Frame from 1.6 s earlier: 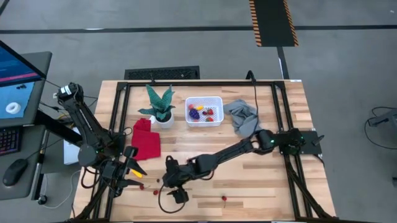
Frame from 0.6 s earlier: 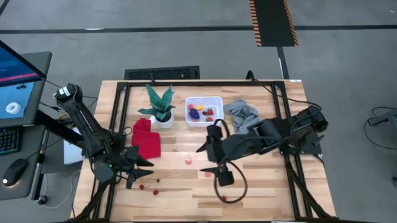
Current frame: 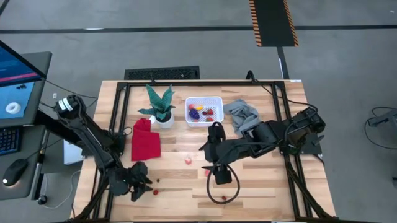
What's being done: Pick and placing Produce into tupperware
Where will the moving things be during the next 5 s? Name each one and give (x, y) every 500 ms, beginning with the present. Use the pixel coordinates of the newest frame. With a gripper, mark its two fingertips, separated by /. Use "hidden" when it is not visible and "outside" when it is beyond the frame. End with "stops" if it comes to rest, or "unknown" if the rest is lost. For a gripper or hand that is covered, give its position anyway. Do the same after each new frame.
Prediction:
red strawberry: (156, 193) (156, 192) (156, 191) (156, 191) (157, 191) (162, 192) (167, 183) (173, 161) (181, 136) (189, 111) hidden
robot's left gripper: (152, 184)/(152, 189) (151, 190)/(150, 197) (156, 187)/(156, 193) (157, 186)/(157, 193) (157, 189)/(157, 193) (163, 190)/(162, 192) (169, 185)/(169, 188) (167, 153)/(167, 156) (167, 119)/(167, 122) (183, 103)/(183, 105) (208, 104)/(208, 106)
robot's right gripper: (203, 168)/(201, 150) (203, 168)/(201, 151) (203, 169)/(201, 151) (204, 171)/(202, 153) (204, 171)/(202, 153) (205, 172)/(203, 154) (229, 174)/(224, 152) (256, 148)/(257, 127) (254, 132)/(260, 116) (246, 144)/(252, 130) (241, 148)/(248, 135)

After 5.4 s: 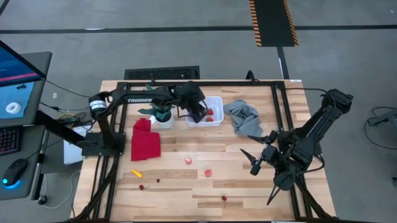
robot's left gripper: (204, 108)/(205, 109) (198, 110)/(200, 113) (203, 105)/(206, 111) (203, 107)/(202, 118) (184, 138)/(178, 151) (165, 134)/(160, 147) (161, 141)/(157, 152) stops
robot's right gripper: (241, 149)/(248, 136) (240, 149)/(248, 136) (240, 147)/(247, 134) (236, 152)/(242, 139) (223, 161)/(227, 147) (226, 161)/(229, 144) (236, 158)/(236, 141) (217, 170)/(218, 156) (207, 176)/(210, 164) (205, 177)/(209, 165) (207, 177)/(210, 167)

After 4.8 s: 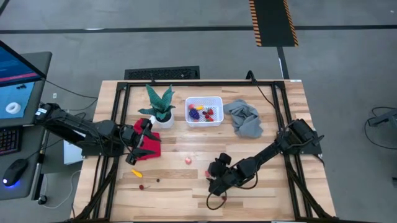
pink peach: (208, 173) (207, 172) (203, 162) (207, 136) (211, 109) (208, 93) hidden hidden (202, 120) stops
robot's right gripper: (207, 178)/(211, 167) (207, 175)/(209, 169) (201, 169)/(202, 164) (205, 139)/(206, 134) (216, 109)/(217, 104) (207, 91)/(210, 87) (205, 95)/(208, 93) (205, 109)/(208, 107) (203, 114)/(208, 109) (200, 100)/(206, 92) (206, 83)/(212, 72)

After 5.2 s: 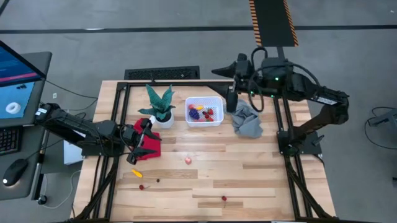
robot's right gripper: (209, 85)/(213, 71) (202, 122)/(203, 107) (211, 162)/(212, 149) (223, 186)/(229, 175) (227, 203)/(235, 193) (222, 214)/(229, 204) (221, 212)/(229, 202) (222, 207)/(227, 200) (222, 200)/(222, 200) (221, 182)/(221, 182) (219, 161)/(219, 160)

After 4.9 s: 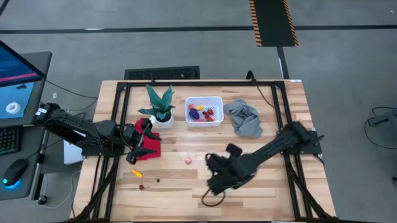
dark red cherry: hidden hidden (271, 93) (272, 71) (250, 68) (226, 73) hidden hidden (204, 116) stops
robot's right gripper: (219, 165)/(219, 165) (235, 138)/(236, 138) (272, 92)/(272, 92) (274, 73)/(274, 73) (253, 61)/(253, 61) (221, 68)/(221, 68) (208, 93)/(208, 93) (207, 112)/(207, 112) (203, 112)/(204, 111) (198, 102)/(200, 96) (205, 127)/(204, 120)

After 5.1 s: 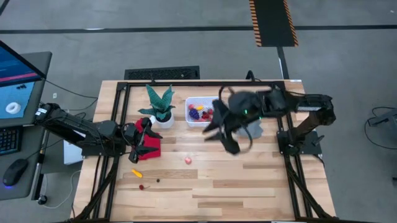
robot's left gripper: (162, 138)/(159, 149) (163, 137)/(161, 147) (163, 136)/(161, 147) (165, 134)/(164, 143) (171, 135)/(172, 145) (184, 147)/(184, 156) (188, 153)/(189, 162) (193, 150)/(193, 159) (194, 152)/(194, 159) (194, 153)/(194, 159) (197, 155)/(197, 159)
robot's right gripper: (205, 137)/(204, 130) (227, 137)/(226, 131) (254, 128)/(253, 123) (247, 141)/(247, 136) (245, 146)/(244, 141) stops

